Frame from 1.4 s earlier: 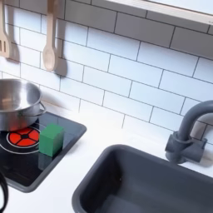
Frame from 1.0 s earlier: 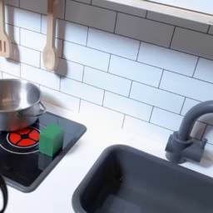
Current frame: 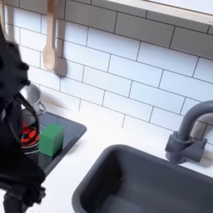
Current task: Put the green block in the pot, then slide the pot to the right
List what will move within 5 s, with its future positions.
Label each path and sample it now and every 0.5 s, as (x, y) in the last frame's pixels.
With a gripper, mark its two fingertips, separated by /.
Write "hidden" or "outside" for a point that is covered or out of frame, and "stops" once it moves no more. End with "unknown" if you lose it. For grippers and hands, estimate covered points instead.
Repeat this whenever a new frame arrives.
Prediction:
black robot gripper: outside outside outside (7, 128)/(47, 141) (19, 120)/(56, 132) (25, 117)/(60, 128) (33, 116)/(66, 127) (37, 118)/(68, 129) (38, 123)/(68, 134) (38, 131)/(67, 142) (36, 137)/(65, 149)

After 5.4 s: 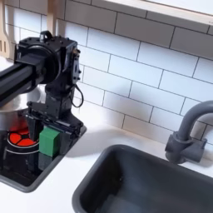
green block: (52, 140) (50, 140) (49, 141) (47, 139) (40, 123) (30, 107) (18, 90) (6, 77) (3, 77) (2, 78) (1, 80)
black robot gripper: (34, 141)/(63, 154) (36, 146)/(59, 155) (36, 149)/(56, 157) (34, 147)/(54, 154) (27, 129)/(48, 137) (17, 114)/(39, 121) (4, 98)/(28, 104) (1, 84)/(16, 90) (0, 83)/(11, 89) (0, 83)/(9, 89) (0, 85)/(9, 90)

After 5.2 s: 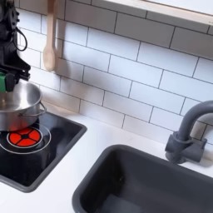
green block: (2, 82) (6, 98) (7, 101) (7, 101) (11, 104) (19, 110) (30, 114) (38, 118) (45, 122) (52, 125) (52, 125)
steel pot: (11, 105) (11, 105) (11, 105) (11, 105) (14, 106) (20, 110) (29, 115) (36, 118) (43, 122) (49, 126) (50, 126)
black robot gripper: (0, 86)/(9, 92) (0, 81)/(17, 90) (0, 86)/(19, 95) (0, 94)/(19, 104) (2, 104)/(24, 113) (6, 112)/(35, 120) (17, 117)/(46, 125) (25, 119)/(54, 128) (33, 122)/(62, 131) (39, 126)/(67, 136) (40, 122)/(67, 133)

